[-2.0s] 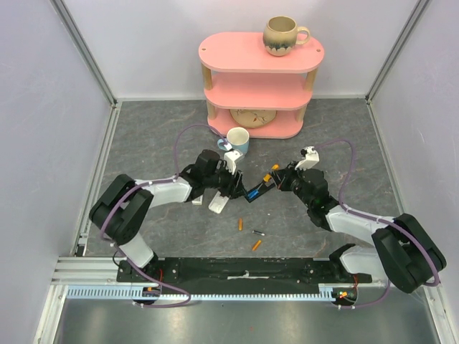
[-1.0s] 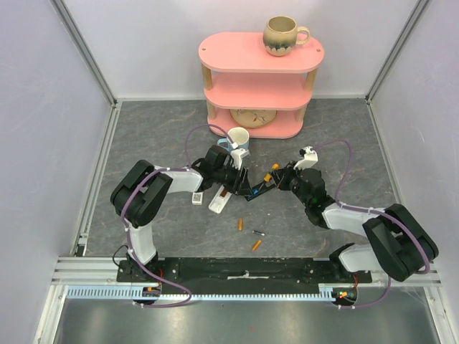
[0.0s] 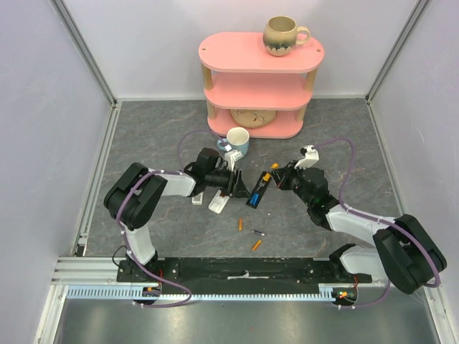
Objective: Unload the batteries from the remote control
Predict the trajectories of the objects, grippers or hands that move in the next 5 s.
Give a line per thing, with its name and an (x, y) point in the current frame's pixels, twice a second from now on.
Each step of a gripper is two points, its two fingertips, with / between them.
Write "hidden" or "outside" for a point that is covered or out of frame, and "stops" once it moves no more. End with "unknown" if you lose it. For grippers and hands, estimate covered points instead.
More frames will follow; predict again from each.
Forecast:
orange-handled screwdriver: (268, 176) (268, 178) (268, 178) (268, 178) (264, 179) (261, 181) (256, 183) (253, 185) (261, 178) stops
robot's right gripper: (272, 170)/(272, 170) (272, 173)/(272, 173) (270, 172)/(270, 172) (272, 174)/(272, 174) (270, 174)/(270, 174) (264, 175)/(264, 175) (258, 178)/(258, 178) (255, 180)/(255, 180) (265, 172)/(265, 172) stops

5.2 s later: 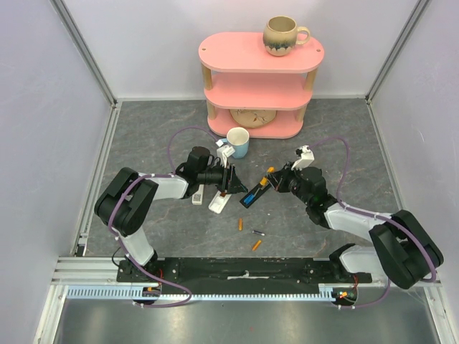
orange-handled screwdriver: (265, 180) (262, 182) (263, 180) (263, 181) (259, 179) (252, 181) (251, 180) (256, 178) (272, 174) (272, 179) (268, 184)
blue battery: (250, 199) (250, 200) (249, 198) (248, 198) (247, 196) (246, 196) (254, 202) (261, 206) (265, 207) stops
robot's left gripper: (243, 187)/(247, 190) (243, 187)/(247, 190) (243, 187)/(247, 190) (243, 187)/(247, 190) (243, 188)/(247, 190) (243, 188)/(247, 190) (241, 186)/(245, 188) (243, 188)/(247, 190) (248, 195)/(252, 197) (251, 202)/(255, 204) (250, 202)/(254, 203)
robot's right gripper: (267, 175)/(267, 175) (265, 176)/(265, 176) (267, 175)/(267, 175) (267, 174)/(267, 174) (264, 173)/(264, 173) (256, 176)/(256, 176) (250, 179)/(250, 179) (259, 172)/(259, 172) (278, 168)/(278, 168) (277, 173)/(277, 173) (270, 179)/(270, 179)

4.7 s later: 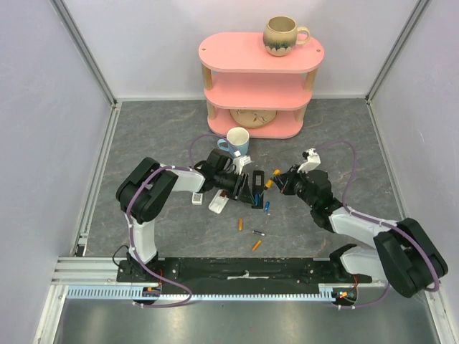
orange-handled screwdriver: (270, 183) (267, 185) (268, 187) (267, 190) (268, 192) (269, 192) (270, 193) (270, 189) (269, 183) stops
robot's right gripper: (273, 177)/(273, 177) (270, 179)/(270, 179) (272, 181)/(272, 181) (272, 186)/(272, 186) (272, 187)/(272, 187) (273, 187)/(273, 187) (275, 187)/(275, 187) (275, 187)/(275, 187) (276, 175)/(276, 175) (280, 169)/(280, 169) (275, 173)/(275, 173)

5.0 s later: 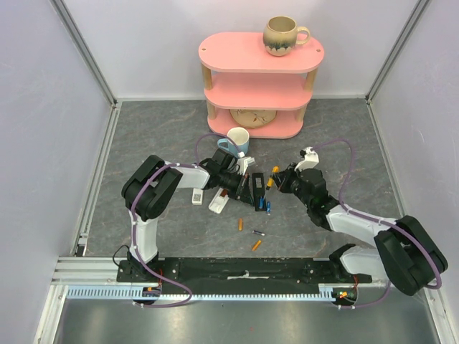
orange-handled screwdriver: (271, 181) (270, 186) (273, 186) (273, 185) (269, 183) (263, 182) (260, 183) (271, 178) (283, 177) (283, 181) (283, 183)
blue battery: (261, 204) (259, 203) (261, 203) (262, 203) (258, 203) (246, 203) (234, 204) stops
robot's left gripper: (254, 204)/(254, 204) (254, 204)/(254, 204) (254, 204)/(254, 204) (254, 204)/(254, 204) (254, 204)/(254, 204) (247, 200)/(249, 201) (243, 193)/(250, 197) (231, 185)/(239, 191) (219, 176)/(229, 182) (217, 175)/(228, 181) (214, 174)/(228, 182)
robot's right gripper: (274, 174)/(274, 174) (271, 179)/(271, 179) (278, 181)/(278, 181) (279, 180)/(279, 180) (274, 176)/(274, 176) (266, 174)/(266, 174) (264, 176)/(264, 176) (269, 172)/(269, 172) (287, 164)/(287, 164) (280, 176)/(287, 177) (281, 167)/(301, 170)

